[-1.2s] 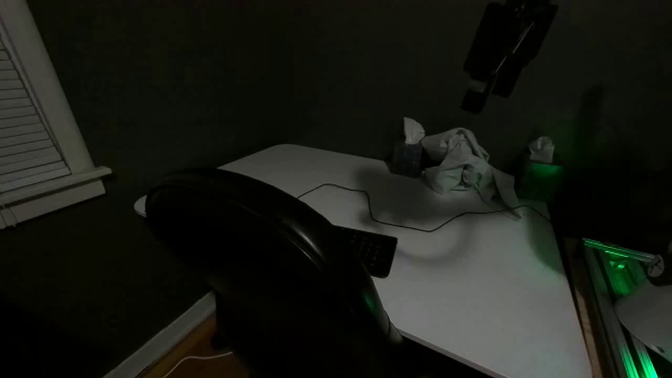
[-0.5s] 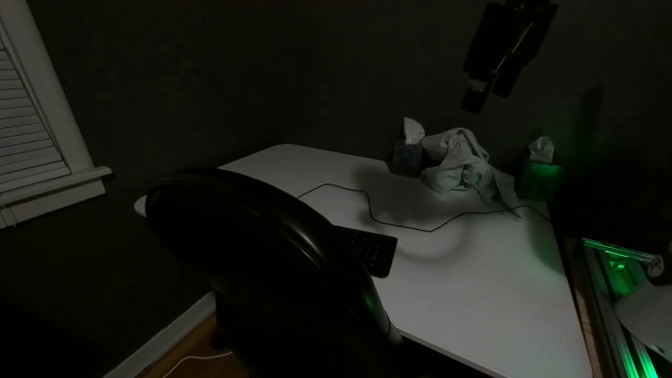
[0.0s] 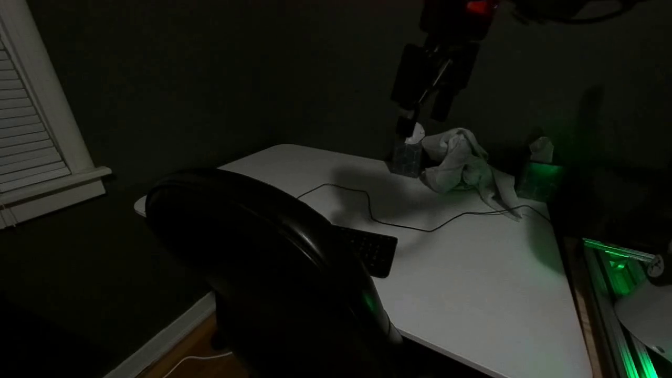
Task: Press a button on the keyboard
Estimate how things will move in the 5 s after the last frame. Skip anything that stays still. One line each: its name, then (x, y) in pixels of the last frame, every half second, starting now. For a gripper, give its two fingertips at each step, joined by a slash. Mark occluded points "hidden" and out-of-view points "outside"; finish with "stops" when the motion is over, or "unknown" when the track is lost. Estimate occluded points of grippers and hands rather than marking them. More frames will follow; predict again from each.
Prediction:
gripper: (436, 119)/(405, 135) (370, 142)/(342, 159) (330, 149)/(305, 165) (312, 159)/(286, 174) (311, 158)/(285, 174) (293, 177)/(273, 189) (282, 201)/(276, 204) (277, 213)/(276, 213) (272, 222)/(271, 222) (271, 226)/(270, 226) (270, 231)/(270, 231)

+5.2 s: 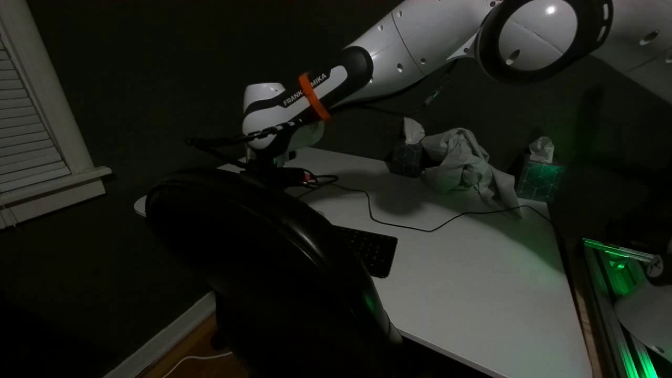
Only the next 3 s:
gripper: (270, 231)/(270, 231) (270, 234)/(269, 234) (270, 234)/(269, 235) (270, 234)/(269, 235) (262, 221)/(261, 221) (270, 197)/(261, 199) (308, 167)/(285, 175)

